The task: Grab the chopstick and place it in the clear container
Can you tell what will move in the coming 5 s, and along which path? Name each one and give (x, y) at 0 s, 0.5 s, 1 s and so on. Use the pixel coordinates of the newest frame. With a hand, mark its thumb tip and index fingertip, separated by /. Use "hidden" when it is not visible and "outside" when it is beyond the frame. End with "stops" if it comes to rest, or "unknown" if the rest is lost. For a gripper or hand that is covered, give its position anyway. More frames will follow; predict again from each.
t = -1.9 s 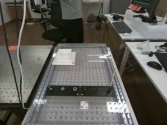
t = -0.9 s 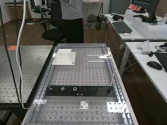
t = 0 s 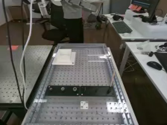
five-fingered robot hand: outside outside (109, 42)/(123, 45) (112, 49)/(125, 54) (115, 56)/(128, 62) (112, 59)/(126, 65) (110, 63)/(124, 67) (109, 64)/(124, 68) (110, 65)/(124, 68) (109, 68)/(121, 70) (109, 70)/(121, 72)
black-gloved human hand: outside outside (93, 4)/(97, 6) (94, 6)/(98, 9) (94, 8)/(99, 11) (94, 9)/(99, 12) (94, 11)/(98, 13) (94, 12)/(99, 14) (94, 14)/(99, 16) (93, 15)/(99, 17) (94, 15)/(99, 18)

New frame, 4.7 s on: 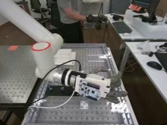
wooden chopstick: (112, 79) (112, 79) (112, 79) (112, 79) (112, 79) (112, 79) (115, 75) (116, 68) (110, 54) (102, 43) (96, 38)
five-fingered robot hand: (109, 70)/(120, 72) (110, 70)/(120, 73) (111, 72)/(118, 73) (111, 73)/(115, 73) (111, 74)/(114, 73) (112, 74)/(115, 73) (115, 70)/(118, 69) (114, 64)/(119, 63) (109, 47)/(113, 46) (101, 34)/(104, 34) (95, 29)/(98, 28)
black-gloved human hand: (93, 15)/(99, 18) (94, 15)/(98, 18) (94, 15)/(97, 18) (93, 16)/(96, 17) (93, 15)/(95, 17) (94, 15)/(96, 16) (95, 12)/(97, 14) (95, 7)/(97, 9) (95, 3)/(97, 6) (94, 2)/(96, 4) (93, 2)/(95, 5)

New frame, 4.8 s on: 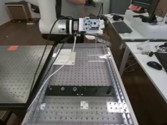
wooden chopstick: (96, 38) (95, 39) (94, 43) (96, 49) (95, 48) (95, 48) hidden hidden hidden hidden hidden
five-fingered robot hand: (95, 29)/(98, 29) (94, 30)/(98, 29) (96, 36)/(100, 36) (99, 43)/(102, 44) (98, 43)/(102, 44) (98, 42)/(104, 45) (97, 42)/(105, 46) (97, 42)/(105, 47) (98, 36)/(107, 41) (99, 24)/(110, 27) (97, 8)/(110, 10)
black-gloved human hand: (93, 2)/(95, 4) (93, 3)/(95, 6) (93, 5)/(94, 8) (93, 6)/(94, 9) (92, 6)/(94, 8) (92, 5)/(95, 8) (92, 5)/(95, 8) (92, 5)/(95, 8) (94, 3)/(97, 5) (95, 1)/(98, 3) outside

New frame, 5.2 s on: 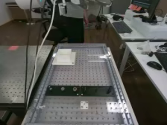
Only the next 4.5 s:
five-fingered robot hand: (97, 1)/(111, 1) (94, 3)/(109, 5) (92, 6)/(107, 9) (90, 8)/(104, 13) (90, 9)/(105, 15) (95, 12)/(110, 17) (99, 12)/(114, 18) (100, 11)/(115, 17) stops
bare human hand: (88, 22)/(87, 26) (93, 22)/(91, 26) (97, 22)/(95, 26) (102, 22)/(100, 25) (114, 23)/(118, 24) (117, 26)/(122, 28) (118, 27)/(122, 28) (118, 27)/(123, 28) (118, 26)/(123, 27) (118, 26)/(123, 26)

